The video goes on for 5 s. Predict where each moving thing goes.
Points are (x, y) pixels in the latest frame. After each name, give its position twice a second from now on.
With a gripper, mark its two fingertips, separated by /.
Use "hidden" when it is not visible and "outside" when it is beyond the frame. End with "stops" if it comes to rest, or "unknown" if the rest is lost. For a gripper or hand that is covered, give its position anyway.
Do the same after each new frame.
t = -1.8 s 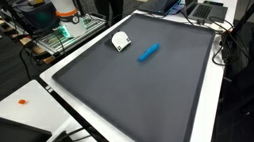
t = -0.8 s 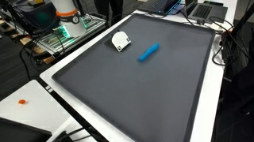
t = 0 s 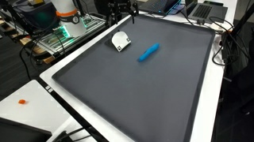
white dough cutter: (121, 41) (121, 41) (121, 41) (121, 41) (121, 41) (121, 41) (122, 41) (123, 40) (128, 35) (134, 28) (140, 21)
gripper: (118, 24)/(133, 23) (115, 30)/(129, 31) (114, 32)/(128, 34) (116, 34)/(130, 36) (119, 35)/(133, 37) (119, 37)/(132, 40) (121, 40)/(130, 42) (125, 41)/(126, 42) (126, 41)/(127, 41) (129, 33)/(130, 33) (140, 22)/(141, 22)

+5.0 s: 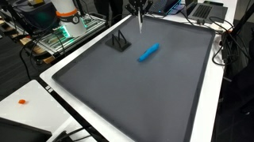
white dough cutter: (140, 21) (148, 23) (154, 27) (156, 28) (157, 28) (158, 32) (159, 37) (159, 40) (159, 42) (157, 42) (155, 41)
gripper: (140, 22)/(141, 22) (148, 24)/(148, 24) (152, 28)/(153, 28) (154, 30)/(154, 30) (155, 30)/(155, 30) (155, 34)/(155, 34) (156, 39)/(157, 39) (157, 42)/(157, 42) (156, 43)/(156, 43) (155, 44)/(155, 44) (153, 43)/(153, 42)

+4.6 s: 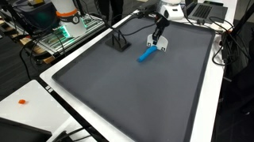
white dough cutter: (157, 43) (155, 41) (156, 39) (158, 36) (156, 38) (154, 40) (153, 42) (153, 43) (153, 44) (153, 43) (154, 41)
gripper: (155, 44)/(155, 44) (153, 42)/(153, 42) (153, 40)/(153, 40) (156, 37)/(156, 37) (153, 40)/(153, 40) (152, 42)/(152, 42) (151, 44)/(151, 44) (150, 45)/(151, 45) (150, 46)/(151, 45) (151, 45)/(151, 44) (152, 44)/(152, 43)

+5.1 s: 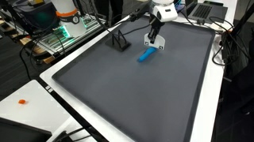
white dough cutter: (154, 41) (156, 39) (154, 42) (152, 43) (151, 45) (150, 46) (150, 46) (151, 45) (152, 44) (153, 43) (151, 45)
gripper: (152, 43)/(152, 43) (154, 41)/(154, 41) (152, 44)/(152, 43) (149, 45)/(149, 45) (148, 46)/(148, 46) (148, 48)/(148, 47) (148, 48)/(148, 47) (148, 47)/(149, 47) (150, 46)/(150, 46) (151, 45)/(151, 44) (148, 48)/(148, 48)

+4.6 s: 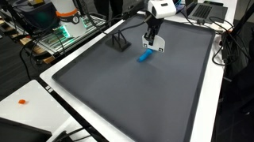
white dough cutter: (153, 43) (150, 45) (147, 48) (145, 49) (145, 50) (145, 50) (146, 48) (146, 44) (148, 37) (143, 34) (132, 34)
gripper: (151, 45)/(151, 45) (147, 49)/(147, 48) (144, 50)/(144, 50) (142, 51)/(143, 51) (142, 52)/(143, 51) (142, 51)/(143, 51) (144, 49)/(144, 49) (143, 46)/(143, 45) (145, 38)/(145, 37) (140, 33)/(141, 32) (132, 33)/(133, 33)

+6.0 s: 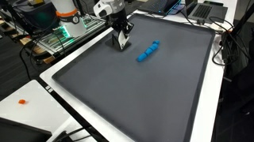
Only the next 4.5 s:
gripper: (126, 37)/(126, 38) (125, 39)/(125, 39) (125, 40)/(126, 40) (126, 40)/(127, 40) (125, 40)/(127, 41) (121, 39)/(130, 42) (119, 37)/(131, 40) (116, 32)/(129, 35) (116, 23)/(132, 23) (126, 17)/(143, 13)

